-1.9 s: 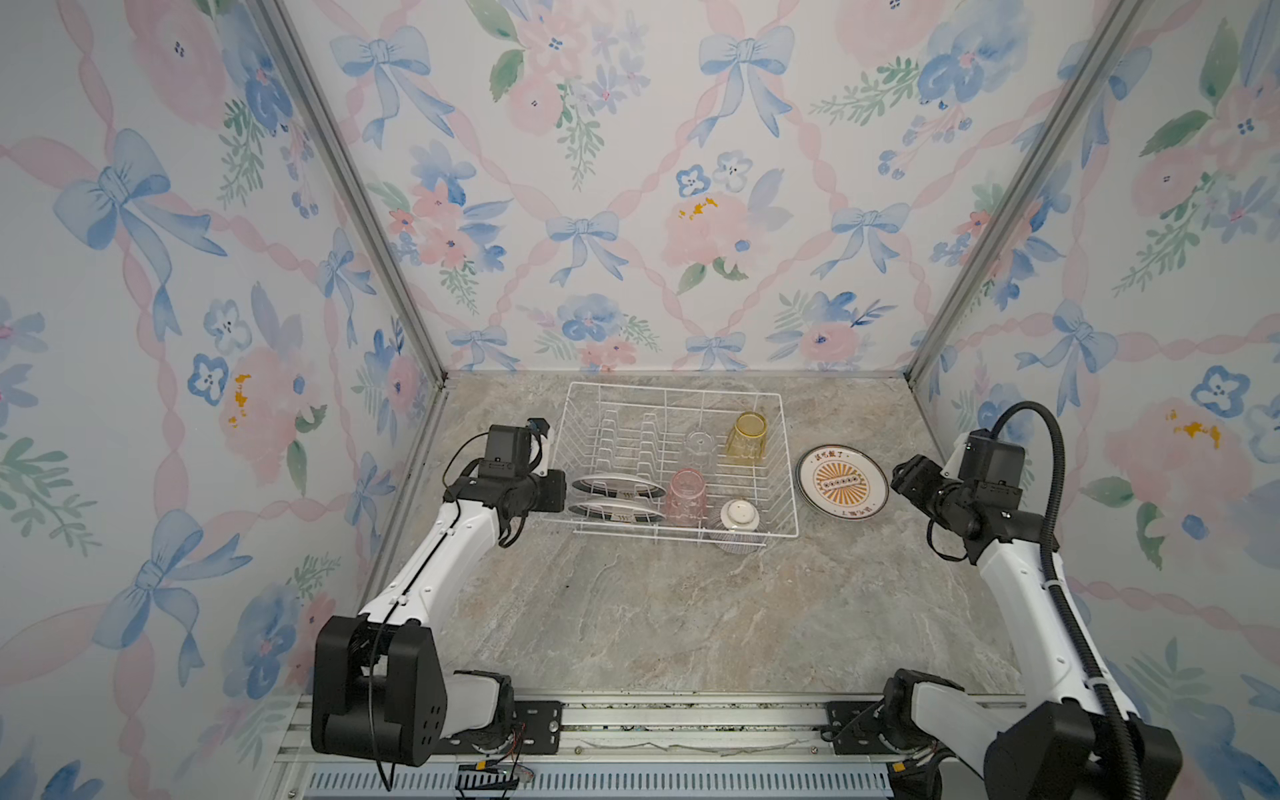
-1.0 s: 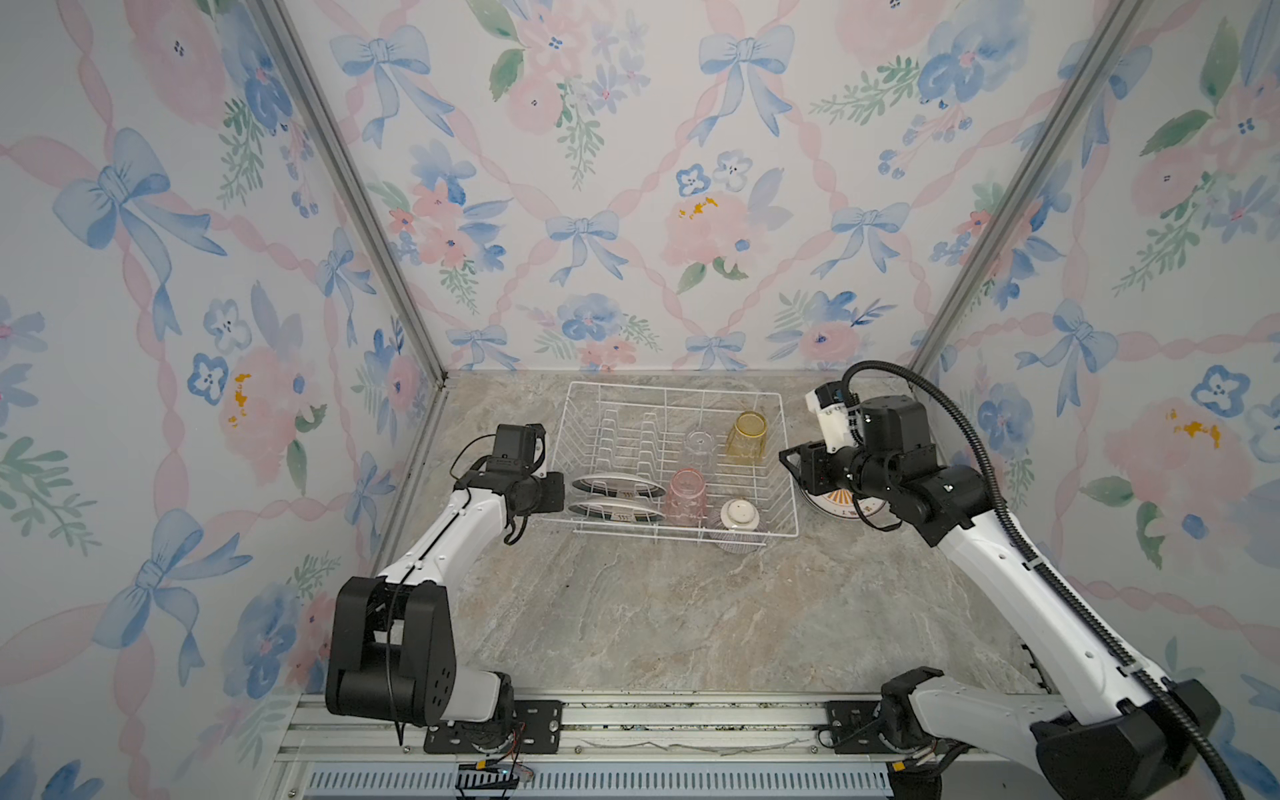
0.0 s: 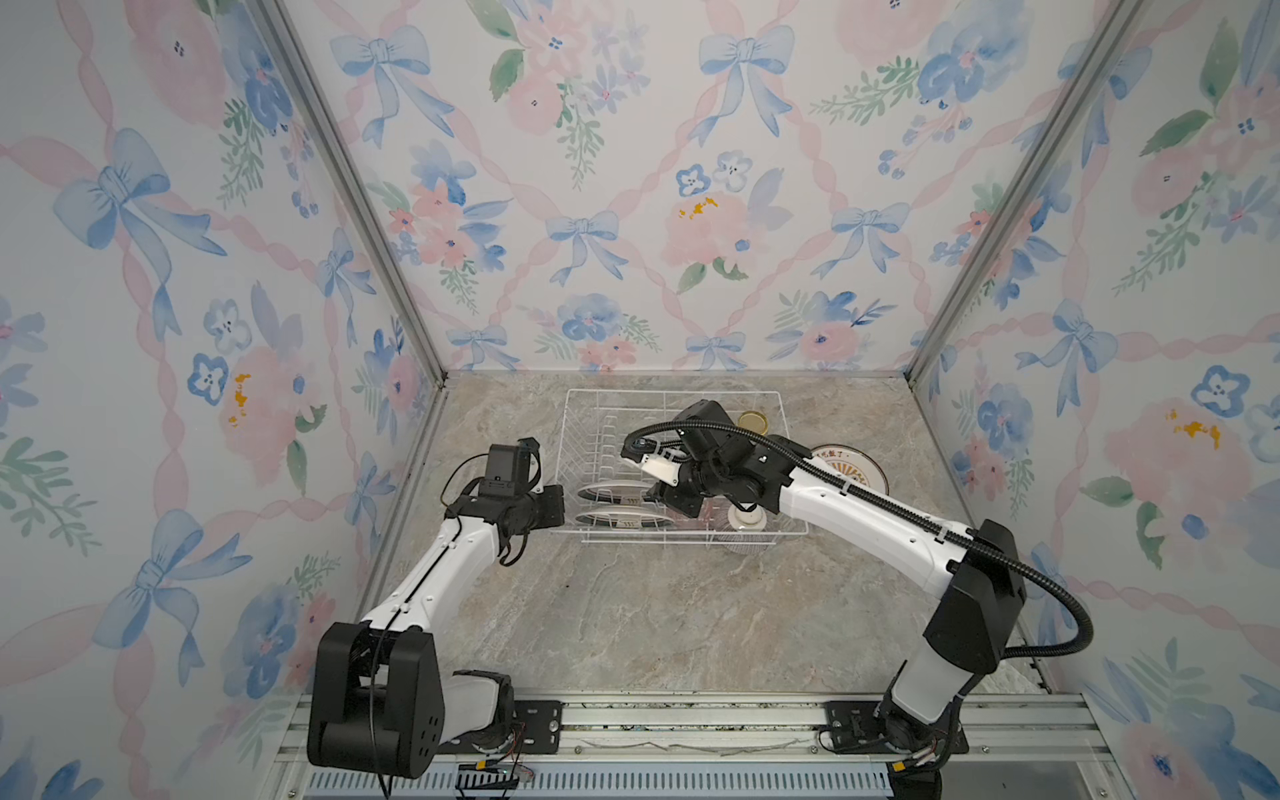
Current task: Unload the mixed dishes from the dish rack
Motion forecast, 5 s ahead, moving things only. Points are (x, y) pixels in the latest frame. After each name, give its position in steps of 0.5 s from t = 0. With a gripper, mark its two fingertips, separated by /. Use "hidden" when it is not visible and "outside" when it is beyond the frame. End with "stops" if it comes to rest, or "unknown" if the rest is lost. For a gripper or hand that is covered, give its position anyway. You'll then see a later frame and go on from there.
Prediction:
white plate with green rim: (624, 494) (624, 494) (624, 494) (626, 494) (632, 485) (666, 466) (816, 416) (952, 418) (884, 462) (858, 470) (855, 477)
robot's right gripper: (649, 494)/(656, 474) (630, 501)/(636, 478) (624, 489)/(627, 475) (625, 480)/(625, 477) (626, 477)/(627, 474) (641, 437)/(643, 434) (808, 360)/(811, 359) (971, 433)/(973, 435) (904, 475)/(905, 477) (877, 480)/(878, 482) (870, 487)/(873, 493)

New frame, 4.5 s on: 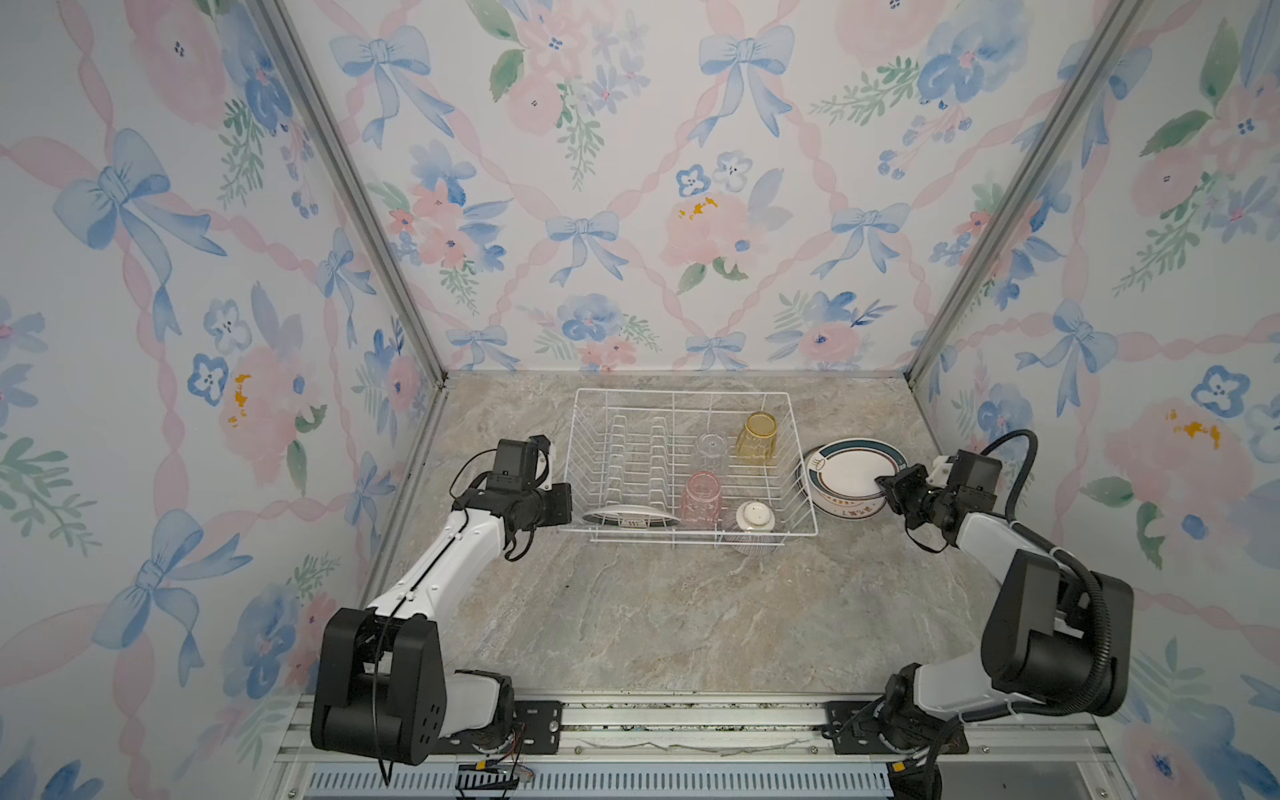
robot's right gripper: (877, 480)/(878, 482) (870, 487)/(873, 493) (866, 489)/(880, 511) (864, 497)/(890, 520) (857, 488)/(887, 511) (853, 489)/(884, 512) (849, 425)/(883, 428) (676, 508)/(690, 475) (645, 528)/(651, 491) (644, 527)/(647, 498) (643, 508)/(643, 506)

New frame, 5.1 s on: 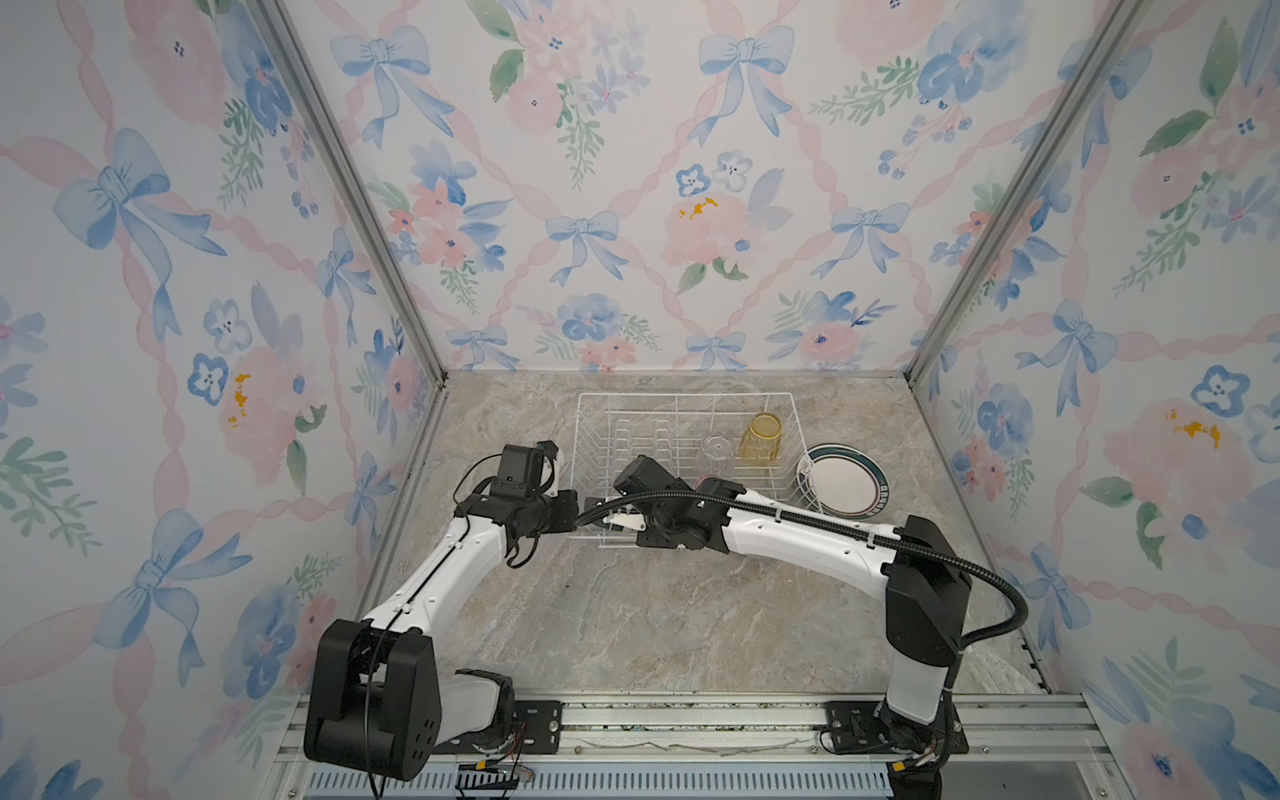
white plate with green rim: (638, 520) (689, 468) (740, 415) (827, 383) (878, 437) (866, 464) (856, 472) (850, 478) stops
robot's left gripper: (572, 512)/(574, 512) (571, 511)/(574, 510) (571, 511)/(574, 510) (562, 498)/(572, 498) (567, 488)/(578, 489) (607, 481)/(617, 484) (651, 475)/(664, 480) (663, 471)/(675, 477) (667, 471)/(679, 478) stops
robot's right gripper: (643, 509)/(643, 505) (648, 505)/(648, 502) (681, 443)/(683, 440) (861, 389)/(865, 389) (911, 460)/(912, 463) (878, 478)/(879, 480) (869, 484)/(870, 486) (859, 488)/(864, 498) (862, 484)/(881, 509) (861, 496)/(892, 522) (847, 485)/(884, 508)

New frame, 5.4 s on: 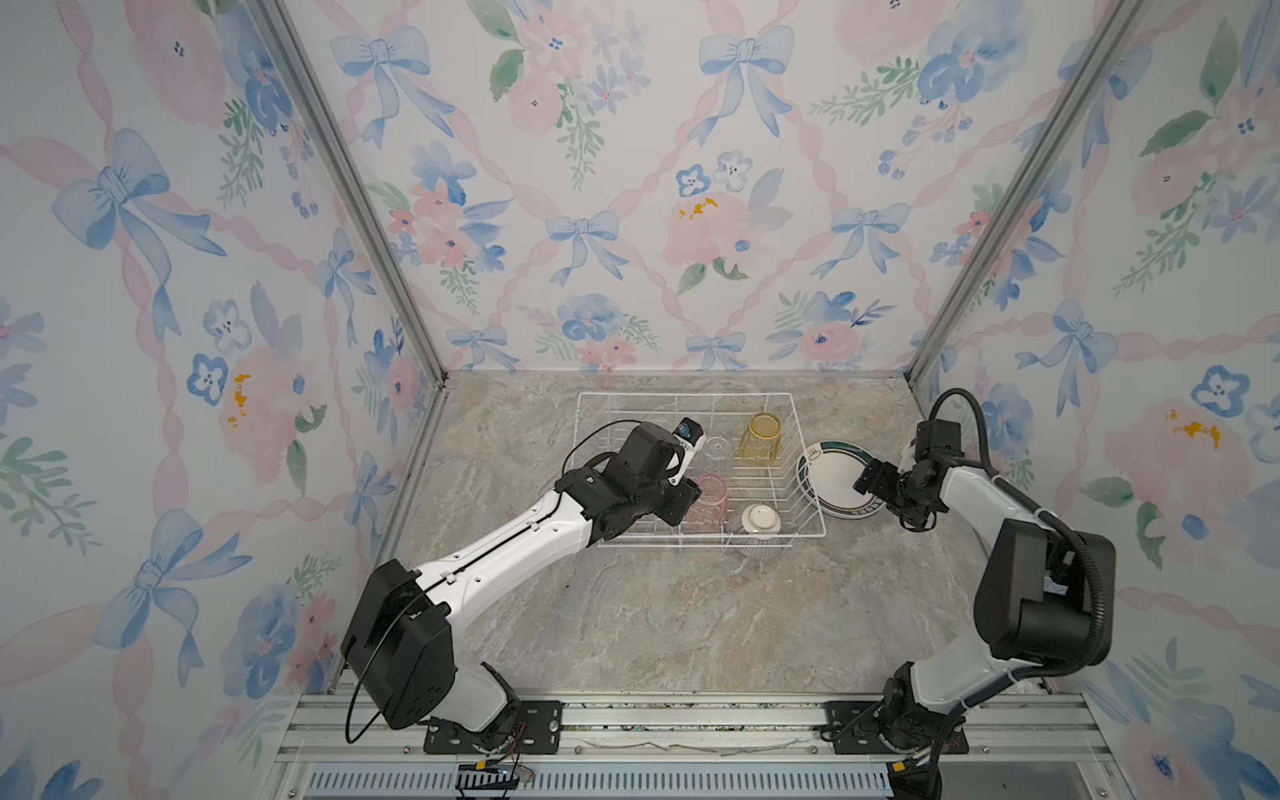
pink translucent cup: (708, 502) hidden hidden (708, 502) (708, 502) (708, 502) (702, 494) (701, 483) (716, 474) (732, 466) (741, 446)
robot's left gripper: (677, 481)/(697, 493) (690, 479)/(731, 512) (693, 479)/(736, 509) (692, 483)/(728, 506) (686, 488)/(721, 509) (695, 492)/(722, 507) (691, 488)/(719, 503) (683, 471)/(712, 484) (696, 449)/(723, 459) (714, 440)/(739, 447) (723, 437)/(746, 442)
robot's right gripper: (857, 486)/(896, 510) (873, 450)/(917, 473) (866, 446)/(913, 467) (867, 444)/(917, 464) (866, 448)/(916, 468) (864, 449)/(914, 469) (855, 447)/(902, 465) (804, 448)/(831, 457) (777, 468)/(783, 473) (762, 462)/(764, 468) (757, 445)/(755, 450)

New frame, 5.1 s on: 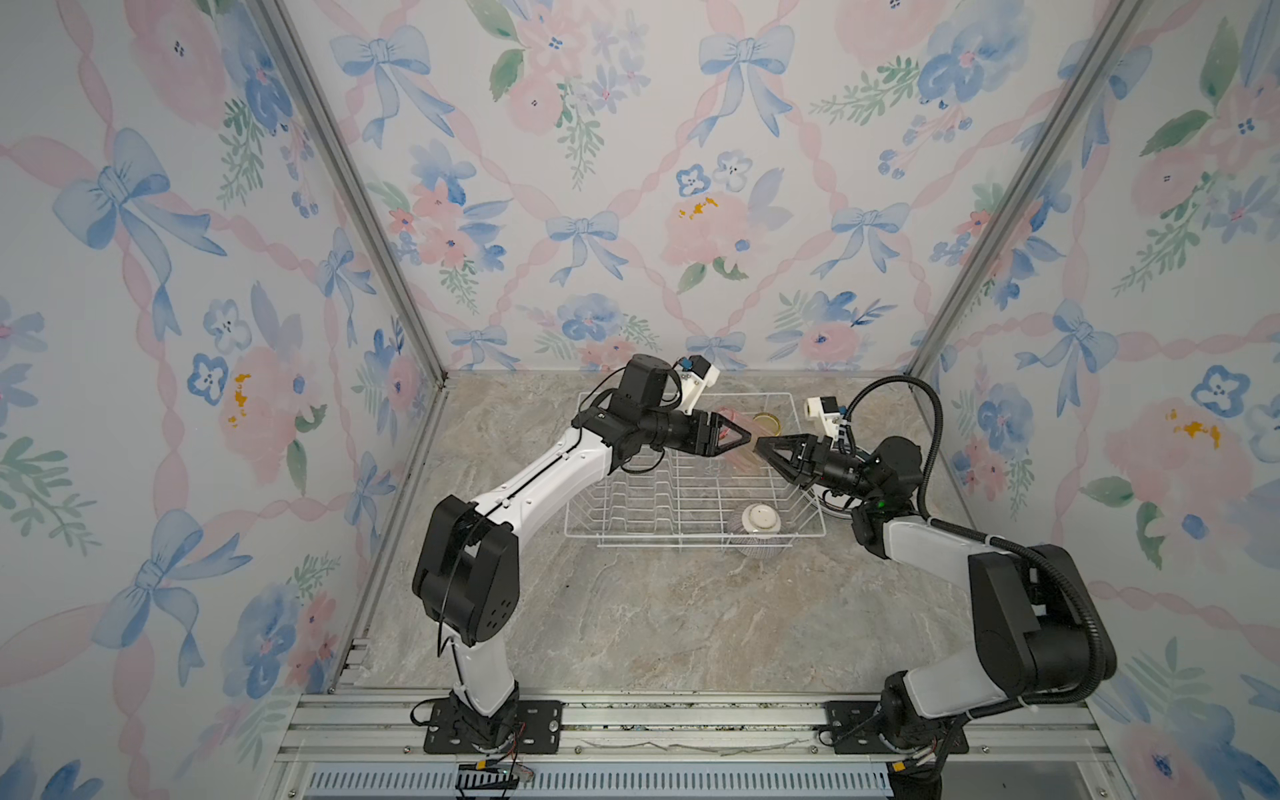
pink translucent cup: (742, 440) (744, 424) (746, 418) (747, 419) (748, 420) (759, 415) (735, 486) (668, 576) hidden hidden hidden
robot's left gripper: (723, 435)/(745, 438) (726, 428)/(744, 429) (725, 422)/(744, 424) (726, 420)/(748, 423) (723, 426)/(750, 434) (697, 424)/(731, 433) (627, 414)/(673, 419) (613, 413)/(657, 415) (597, 416)/(640, 416) stops
robot's right gripper: (757, 442)/(755, 446) (759, 432)/(757, 435) (760, 427)/(758, 428) (759, 423)/(758, 424) (757, 425)/(757, 425) (764, 418)/(765, 419) (743, 497)/(745, 496) (678, 600)/(678, 597) (647, 614)/(647, 611) (638, 617)/(637, 615) (634, 613)/(633, 598)

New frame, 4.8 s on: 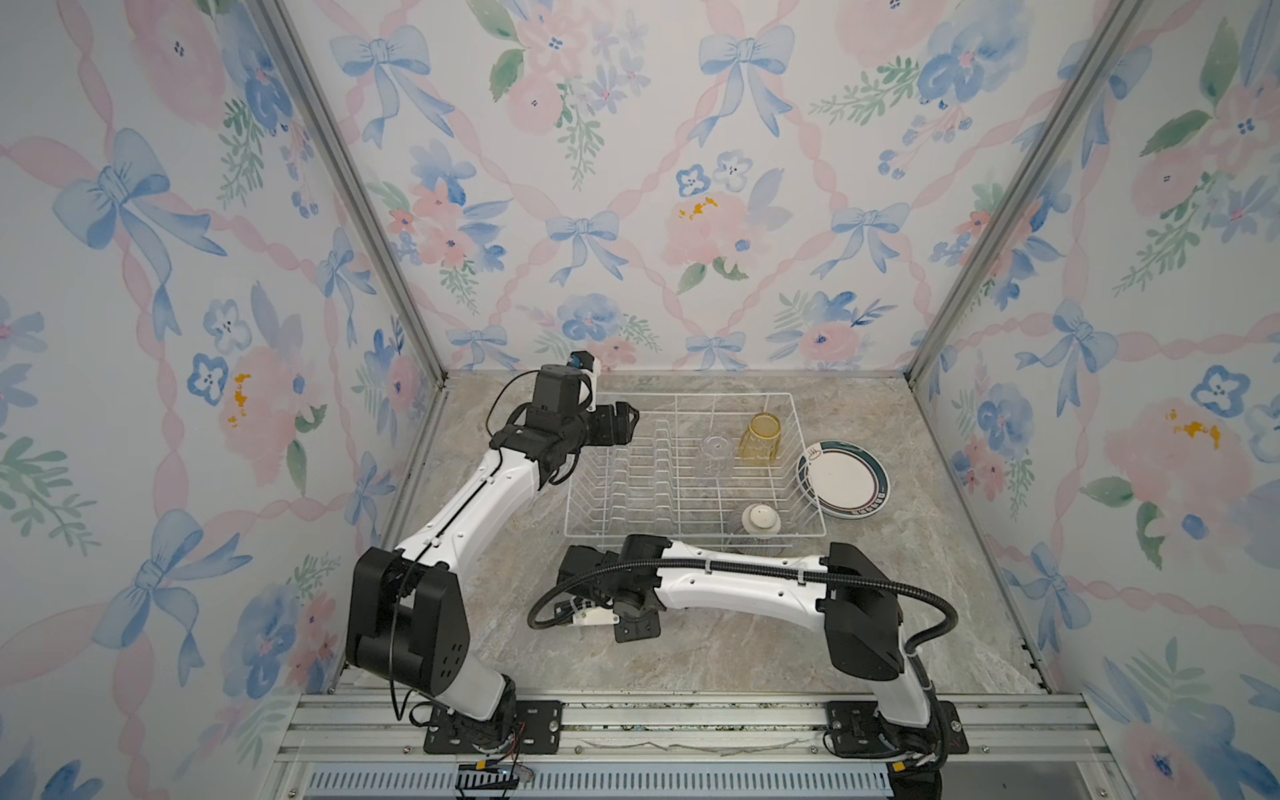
clear cup: (716, 454) (716, 454) (716, 454) (716, 454) hidden hidden hidden (716, 430) (727, 424) (743, 412) (758, 400)
robot's left gripper: (592, 416)/(634, 416) (593, 417)/(635, 416) (624, 416)/(667, 422) (689, 429)/(732, 446) (699, 444)/(739, 464) (697, 443)/(733, 461) (703, 446)/(727, 459) (696, 433)/(721, 442) (707, 411)/(727, 413) (724, 404)/(736, 402) (742, 405)/(751, 403)
robot's right gripper: (634, 611)/(633, 609) (633, 605)/(630, 578) (663, 510)/(685, 461) (783, 451)/(824, 431) (804, 444)/(846, 430) (802, 445)/(843, 430) (801, 445)/(842, 431) (796, 449)/(830, 441) (779, 454)/(792, 457) (772, 441)/(777, 446) (765, 424)/(767, 428)

